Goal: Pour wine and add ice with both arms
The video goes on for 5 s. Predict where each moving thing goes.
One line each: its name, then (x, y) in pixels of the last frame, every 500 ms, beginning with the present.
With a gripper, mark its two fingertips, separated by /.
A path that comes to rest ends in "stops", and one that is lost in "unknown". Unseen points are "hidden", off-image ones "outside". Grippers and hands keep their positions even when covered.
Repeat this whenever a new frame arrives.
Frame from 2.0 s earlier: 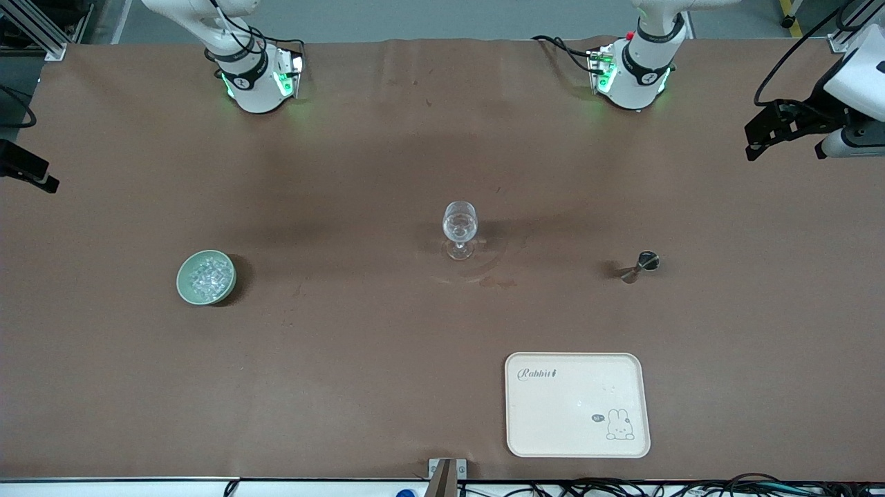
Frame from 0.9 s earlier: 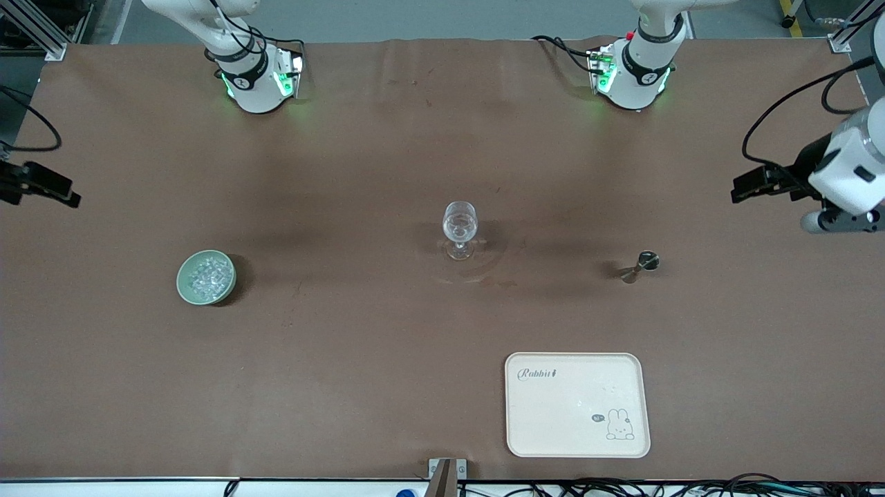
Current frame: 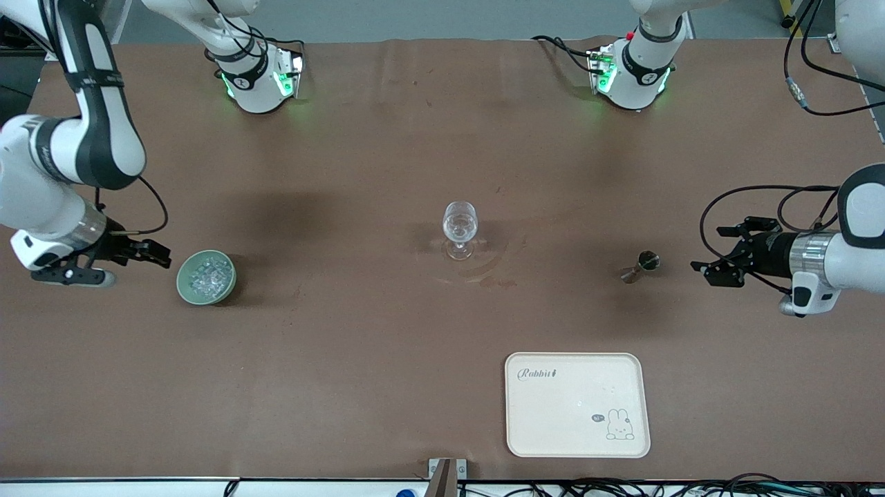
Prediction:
steel jigger: (640, 266) (640, 266) (640, 266) (640, 266) (640, 266) (640, 266) (640, 266) (638, 266) (620, 265) (597, 263) (574, 261)
clear ice cube: (214, 275) (214, 275) (214, 275) (214, 275) (213, 275) (203, 276) (134, 267) (76, 216) (57, 201) (51, 199) (45, 198)
robot's left gripper: (693, 264)/(717, 233) (685, 279)/(701, 245) (682, 294)/(687, 257) (657, 285)/(660, 252) (647, 281)/(648, 251) (637, 283)/(637, 256) (630, 282)/(630, 259) (628, 276)/(628, 264) (627, 272)/(627, 264) (612, 271)/(613, 263) (574, 270)/(574, 262)
robot's right gripper: (125, 261)/(165, 263) (167, 276)/(203, 275) (175, 281)/(209, 281) (186, 282)/(216, 281) (195, 280)/(213, 280) (195, 281)/(205, 281) (133, 268)/(145, 268) (74, 215)/(89, 215) (51, 191)/(67, 191) stops

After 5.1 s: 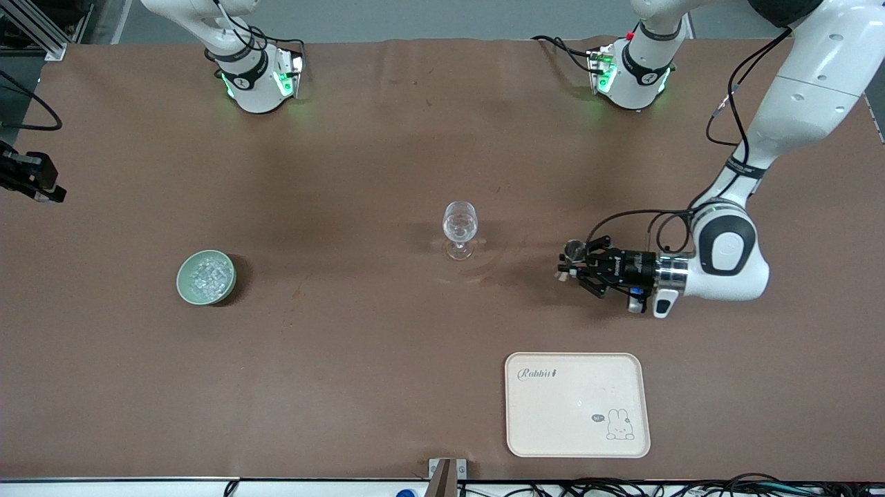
steel jigger: (568, 261) (543, 247) (527, 232) (505, 226) (487, 219) (483, 212) (482, 210) (480, 210) stops
robot's left gripper: (559, 267)/(560, 259) (531, 251)/(532, 242) (520, 237)/(521, 228) (499, 235)/(499, 225) (482, 228)/(482, 219) (479, 223)/(480, 214) stops

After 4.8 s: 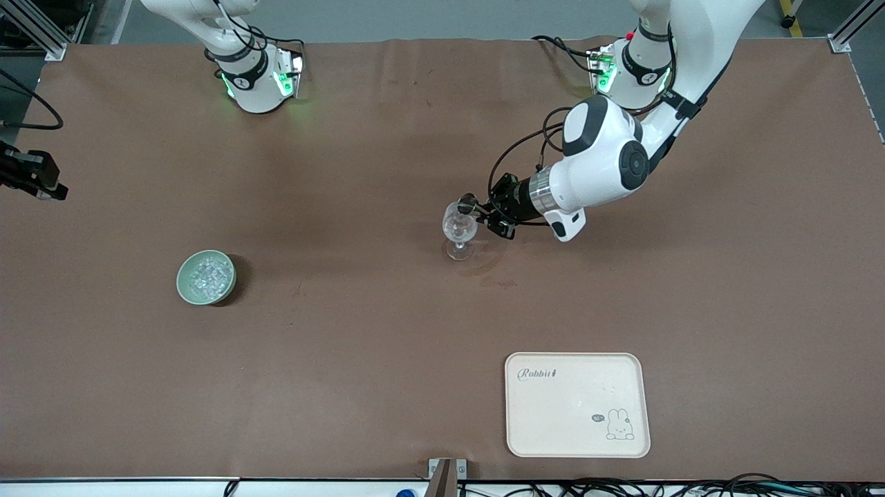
steel jigger: (473, 208) (475, 212) (494, 221) (544, 280) (589, 337) (608, 366) (615, 382) stops
clear ice cube: (44, 196) (46, 196) (67, 197) (193, 200) hidden hidden hidden hidden (459, 227) stops
robot's left gripper: (479, 219)/(479, 210) (481, 223)/(482, 214) (491, 227)/(493, 218) (530, 283)/(531, 272) (582, 348)/(580, 338) (594, 375)/(591, 366) (607, 394)/(602, 385) (606, 396)/(602, 387) (613, 403)/(599, 376) (645, 396)/(629, 356) (674, 358)/(676, 317)
robot's right gripper: (48, 194)/(63, 194) (49, 194)/(64, 194) (62, 195)/(78, 195) (178, 195)/(192, 196) (327, 207)/(340, 207) (418, 218)/(430, 218) (439, 221)/(451, 222) (449, 212)/(462, 212) (432, 215)/(471, 216) (323, 238)/(374, 244) (137, 229)/(195, 236)

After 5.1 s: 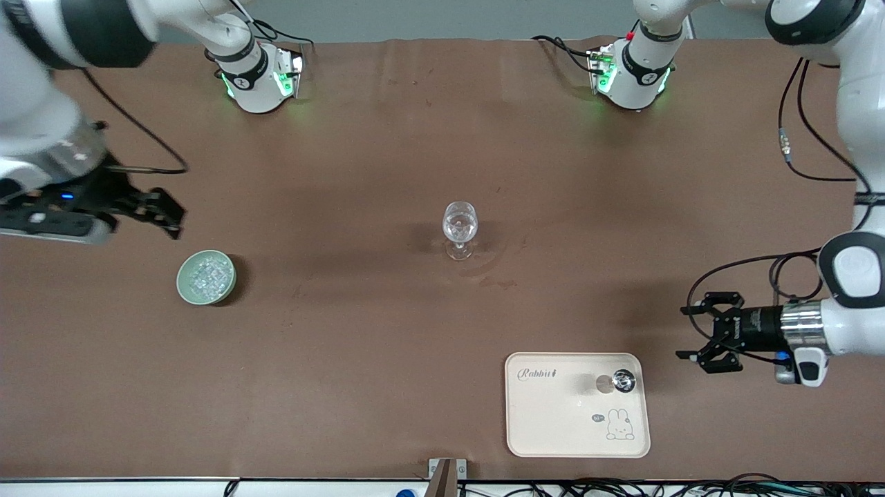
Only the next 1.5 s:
robot's left gripper: (679, 353)/(682, 312) (688, 305)/(717, 273) (725, 246)/(783, 233) (741, 167)/(802, 163)
robot's right gripper: (115, 228)/(173, 234) (5, 204)/(65, 217) outside/(25, 191) outside/(41, 182)

